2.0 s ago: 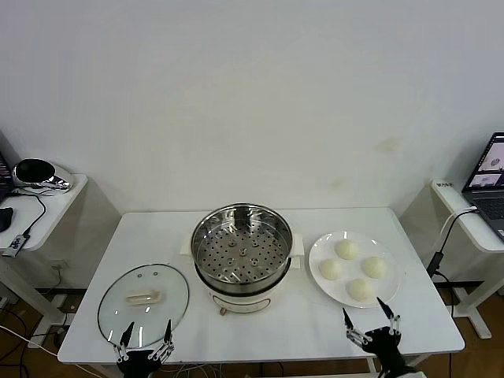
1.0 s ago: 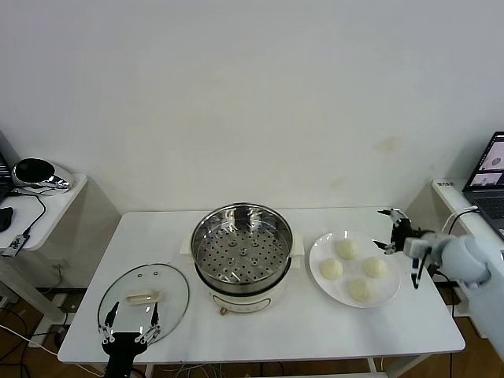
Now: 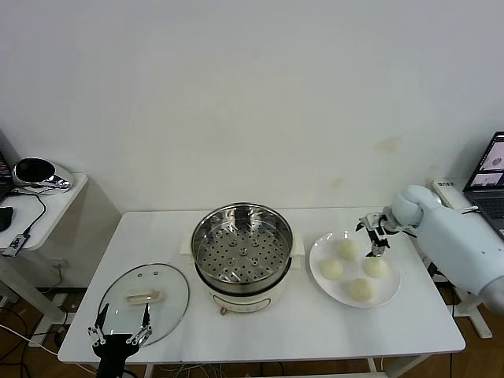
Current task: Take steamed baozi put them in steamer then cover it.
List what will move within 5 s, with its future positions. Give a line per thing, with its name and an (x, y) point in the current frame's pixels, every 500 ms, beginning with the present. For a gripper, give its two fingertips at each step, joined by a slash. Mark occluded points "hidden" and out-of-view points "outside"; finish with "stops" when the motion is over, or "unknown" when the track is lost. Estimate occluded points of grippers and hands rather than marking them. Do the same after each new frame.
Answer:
white baozi: (347, 250) (347, 250) (347, 250) (348, 248) (348, 231) (322, 198) (273, 202) (248, 224) stops
robot's left gripper: (109, 302)/(148, 302) (110, 303)/(149, 303) (111, 305)/(150, 305) (111, 303)/(150, 303) (113, 300)/(152, 300) (113, 299)/(151, 298) (108, 296)/(147, 295) (104, 294)/(144, 293) (105, 293)/(144, 292) (107, 293)/(147, 291) (110, 289)/(149, 288)
robot's right gripper: (356, 232)/(366, 257) (347, 235)/(357, 258) (348, 240)/(355, 259) (349, 241)/(355, 256) (347, 212)/(354, 228) (307, 176)/(318, 195) (254, 204)/(270, 218) (239, 221)/(258, 230) (237, 219)/(256, 226) (234, 212)/(260, 225) (270, 189)/(290, 214)

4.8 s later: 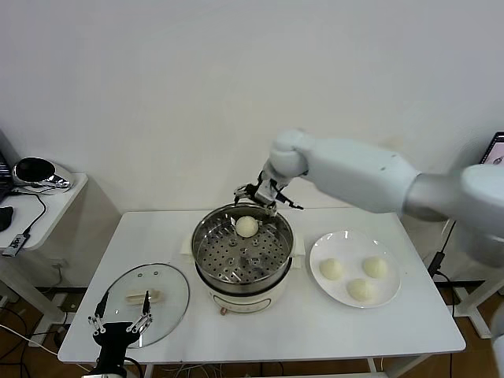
white baozi: (332, 269) (332, 269) (332, 269) (332, 269) (332, 269) (332, 269) (332, 260) (320, 227) (279, 207) (238, 225) (223, 239)
robot's left gripper: (109, 291)/(149, 289) (110, 292)/(149, 291) (106, 295)/(145, 294) (101, 295)/(140, 294) (99, 296)/(139, 295) (99, 296)/(139, 295) (102, 294)/(141, 292) (106, 289)/(145, 289) (102, 288)/(141, 287) stops
robot's right gripper: (248, 196)/(271, 216) (314, 195)/(330, 223) (349, 229)/(362, 257) (345, 246)/(357, 273) (332, 255)/(343, 280) (332, 260)/(338, 277) (334, 254)/(339, 268) (321, 201)/(326, 218) (266, 199)/(271, 217) (235, 219)/(237, 237) (224, 232)/(225, 249)

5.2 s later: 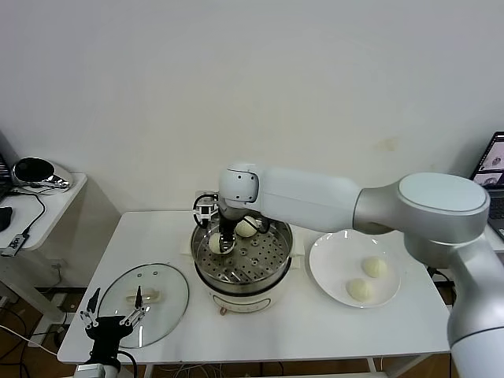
white baozi: (360, 290) (360, 290) (360, 290) (360, 290) (360, 290) (358, 285) (350, 259) (342, 234) (319, 226) (275, 242) (240, 257)
robot's left gripper: (100, 287)/(140, 284) (102, 285)/(142, 283) (105, 287)/(145, 286) (103, 292)/(143, 291) (100, 296)/(140, 295) (99, 298)/(139, 296) (99, 297)/(139, 295) (101, 294)/(140, 292) (96, 292)/(136, 289) (91, 290)/(132, 287) (92, 290)/(133, 287)
robot's right gripper: (223, 234)/(223, 251) (230, 216)/(231, 244) (295, 208)/(303, 237) (356, 235)/(368, 264) (366, 266)/(380, 294) (359, 276)/(370, 301) (360, 279)/(367, 296) (353, 238)/(360, 255) (294, 202)/(304, 219) (246, 235)/(263, 248) (230, 258)/(249, 265)

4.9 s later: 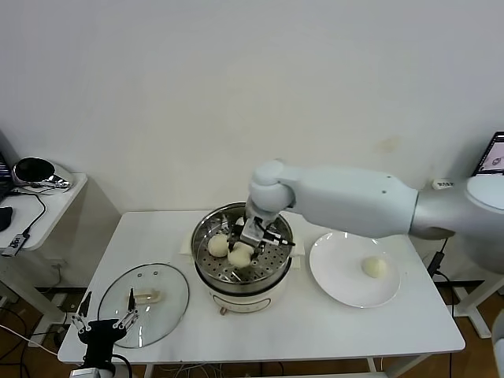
white baozi: (240, 255) (237, 265) stops
white baozi: (375, 267) (375, 267) (375, 267) (375, 267) (375, 267) (375, 267) (374, 263) (373, 254) (373, 245) (322, 230) (280, 219)
robot's left gripper: (92, 290)/(133, 287) (93, 291)/(134, 288) (94, 289)/(134, 286) (99, 285)/(139, 283) (102, 288)/(141, 287) (99, 290)/(139, 289) (97, 292)/(137, 290) (97, 293)/(137, 291) (102, 290)/(142, 289) stops
robot's right gripper: (231, 254)/(250, 262) (227, 265)/(250, 272) (238, 240)/(267, 255) (303, 210)/(325, 234) (370, 221)/(383, 249) (385, 242)/(394, 269) (377, 253)/(384, 276) (374, 258)/(379, 275) (372, 231)/(376, 248) (323, 192)/(327, 213) (277, 214)/(280, 234)

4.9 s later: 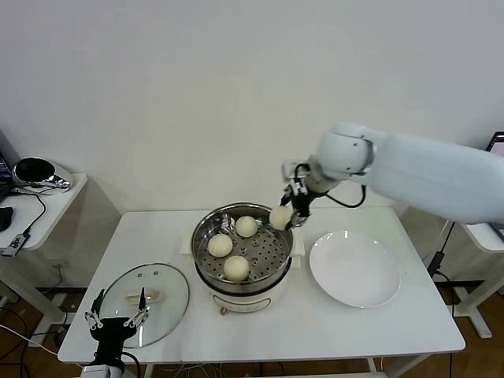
white baozi: (281, 217) (276, 226) (270, 235) (265, 243) stops
robot's left gripper: (105, 288)/(144, 286) (105, 287)/(145, 285) (105, 287)/(144, 286) (105, 287)/(145, 285) (106, 287)/(145, 285) (106, 291)/(145, 289) (104, 293)/(143, 293) (101, 293)/(129, 309) (131, 288)/(141, 307) (134, 275)/(140, 294) (138, 267)/(144, 282)
robot's right gripper: (282, 209)/(285, 230) (270, 227)/(271, 247) (267, 233)/(267, 252) (270, 229)/(269, 253) (270, 222)/(267, 250) (274, 216)/(261, 244) (306, 196)/(282, 218) (401, 226)/(366, 231) (448, 262)/(409, 259) (453, 278)/(413, 273) (452, 285)/(412, 280)

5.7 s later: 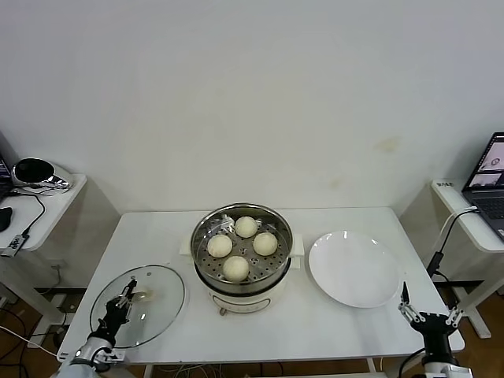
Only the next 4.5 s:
glass lid with cream handle: (137, 306) (150, 280) (163, 254) (195, 237) (233, 241) (245, 245) stops
robot's left gripper: (136, 277)/(137, 279) (98, 256)/(99, 257) (120, 215)/(121, 217) (191, 203)/(192, 206) (234, 208)/(234, 210) (247, 213)/(247, 215) (244, 209)/(244, 211) (242, 212)/(243, 214) (237, 206)/(240, 219) (219, 216)/(237, 240)
robot's right gripper: (445, 285)/(406, 280) (439, 283)/(400, 280) (421, 285)/(384, 284) (408, 285)/(372, 285) (404, 287)/(368, 288) (401, 288)/(365, 289) (398, 290)/(363, 291) (397, 290)/(362, 292) (395, 290)/(360, 292) (393, 288)/(358, 291)

